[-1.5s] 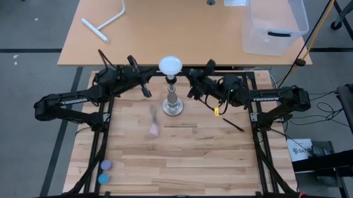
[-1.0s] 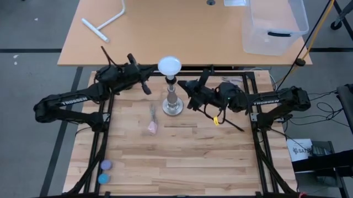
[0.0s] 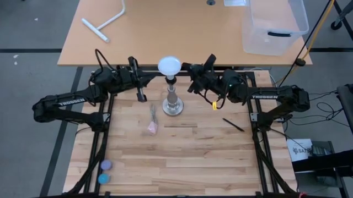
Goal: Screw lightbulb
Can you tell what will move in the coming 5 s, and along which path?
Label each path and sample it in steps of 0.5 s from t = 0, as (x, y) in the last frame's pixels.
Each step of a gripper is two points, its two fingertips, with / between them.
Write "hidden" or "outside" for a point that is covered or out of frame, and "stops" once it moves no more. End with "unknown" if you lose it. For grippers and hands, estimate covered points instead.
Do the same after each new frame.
bundled cord with pink-wrapped plug: (153, 121) (153, 121) (153, 121) (153, 121) (153, 117) (151, 115) (151, 114) (151, 114) (150, 108) (149, 101) (149, 101)
robot's left gripper: (158, 73)/(158, 73) (158, 69)/(158, 69) (159, 70)/(159, 70) (159, 67)/(159, 67) (160, 61)/(160, 61) (161, 61)/(161, 61) (158, 79)/(158, 79) (160, 77)/(160, 77) (158, 71)/(158, 71) (158, 68)/(158, 68) (160, 79)/(160, 79)
robot's right gripper: (183, 63)/(183, 63) (183, 63)/(183, 63) (179, 55)/(179, 55) (177, 60)/(177, 60) (176, 67)/(176, 67) (172, 83)/(172, 83) (176, 72)/(176, 72) (178, 64)/(178, 64) (176, 74)/(176, 74) (174, 83)/(174, 83) (173, 88)/(173, 88)

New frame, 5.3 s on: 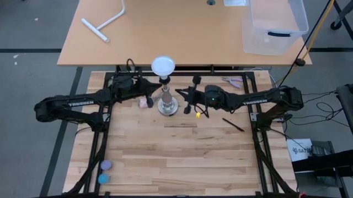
white light bulb: (163, 67) (165, 65) (166, 64) (168, 63) (169, 69) (174, 77) stops
silver lamp stand with black socket: (167, 100) (167, 100) (168, 99) (168, 99) (170, 102) (174, 108) stops
robot's left gripper: (161, 84)/(161, 84) (160, 84)/(162, 88) (166, 81)/(168, 85) (168, 82)/(169, 85) (170, 88)/(170, 90) (172, 96)/(172, 98) (171, 95)/(173, 98) (172, 94)/(174, 100) (172, 92)/(174, 98) (174, 93)/(176, 99) (175, 94)/(176, 99)
robot's right gripper: (175, 90)/(175, 90) (181, 97)/(181, 97) (181, 96)/(181, 96) (181, 92)/(181, 92) (182, 88)/(182, 88) (179, 96)/(180, 95) (181, 102)/(183, 95) (181, 101)/(183, 93) (179, 99)/(182, 90) (177, 94)/(181, 86) (169, 88)/(174, 80)

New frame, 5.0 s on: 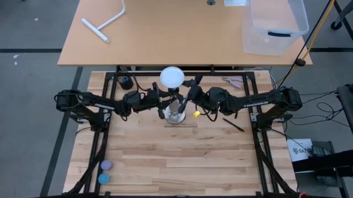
white light bulb: (172, 78) (172, 78) (172, 81) (172, 85) (172, 79) stops
robot's left gripper: (175, 94)/(176, 99) (176, 96)/(176, 101) (175, 95)/(176, 101) (174, 98)/(174, 106) (171, 91)/(173, 100) (171, 90)/(173, 98) (172, 91)/(174, 100) (172, 92)/(174, 101) (173, 92)/(176, 100) (174, 92)/(176, 100) (174, 94)/(176, 104)
robot's right gripper: (169, 88)/(174, 80) (172, 91)/(176, 83) (177, 96)/(181, 87) (180, 95)/(184, 85) (179, 95)/(183, 85) (177, 96)/(181, 87) (177, 94)/(181, 85) (173, 90)/(178, 82) (170, 89)/(175, 81) (172, 90)/(177, 82) (175, 95)/(180, 86)

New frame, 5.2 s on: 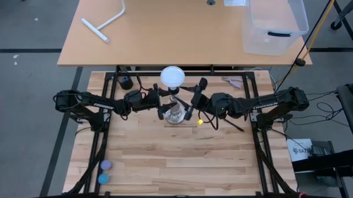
robot's left gripper: (174, 93)/(176, 103) (174, 92)/(176, 102) (174, 92)/(176, 102) (174, 91)/(176, 101) (174, 92)/(176, 102) (176, 97)/(176, 107) (174, 94)/(175, 105) (162, 86)/(164, 98) (160, 76)/(162, 86) (161, 78)/(162, 80) (157, 74)/(158, 75)
robot's right gripper: (175, 96)/(180, 87) (174, 90)/(180, 82) (170, 86)/(176, 78) (169, 86)/(172, 78) (168, 85)/(171, 79) (168, 86)/(170, 80) (170, 87)/(171, 79) (173, 88)/(174, 80) (183, 87)/(183, 78) (189, 92)/(189, 90) (187, 85)/(187, 85)

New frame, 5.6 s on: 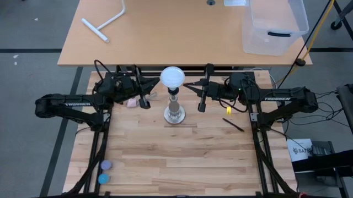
robot's left gripper: (160, 79)/(160, 80) (161, 82)/(161, 83) (169, 88)/(170, 89) (158, 81)/(159, 82) (161, 74)/(161, 75) (162, 79)/(163, 80) (164, 87)/(165, 88) (158, 73)/(158, 75) (163, 80)/(164, 81) (165, 87)/(165, 89) (159, 74)/(160, 75)
robot's right gripper: (183, 84)/(183, 84) (184, 80)/(184, 80) (185, 78)/(185, 78) (184, 89)/(184, 89) (185, 81)/(185, 81) (184, 75)/(184, 75) (184, 75)/(184, 75) (182, 86)/(182, 86) (182, 83)/(182, 83) (183, 79)/(183, 79) (181, 96)/(181, 96)

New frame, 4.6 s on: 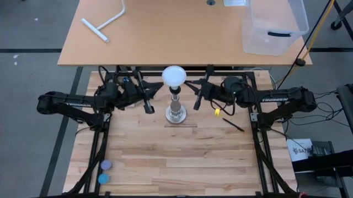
white light bulb: (174, 76) (174, 76) (175, 76) (176, 75) (176, 71) (177, 71) (177, 70) (177, 69) (178, 71) (180, 71) (183, 73)
silver lamp stand with black socket: (175, 107) (175, 107) (176, 107) (177, 107) (178, 103) (178, 103) (178, 103) (178, 103) (178, 103) (179, 104) (183, 105)
bundled cord with pink-wrapped plug: (138, 100) (138, 100) (137, 101) (136, 101) (133, 102) stops
robot's left gripper: (164, 85)/(164, 86) (158, 71)/(159, 72) (164, 72)/(164, 73) (164, 74)/(165, 75) (168, 86)/(168, 87) (160, 69)/(161, 70) (164, 72)/(165, 73) (168, 81)/(168, 82) (161, 68)/(162, 69) (169, 67)/(170, 68) (173, 76)/(174, 77)
robot's right gripper: (183, 81)/(183, 81) (181, 95)/(181, 95) (183, 85)/(183, 85) (185, 78)/(185, 78) (184, 79)/(184, 79) (183, 85)/(183, 85) (186, 77)/(186, 77) (188, 72)/(188, 72) (191, 72)/(191, 72) (191, 70)/(191, 70) (192, 66)/(192, 66)

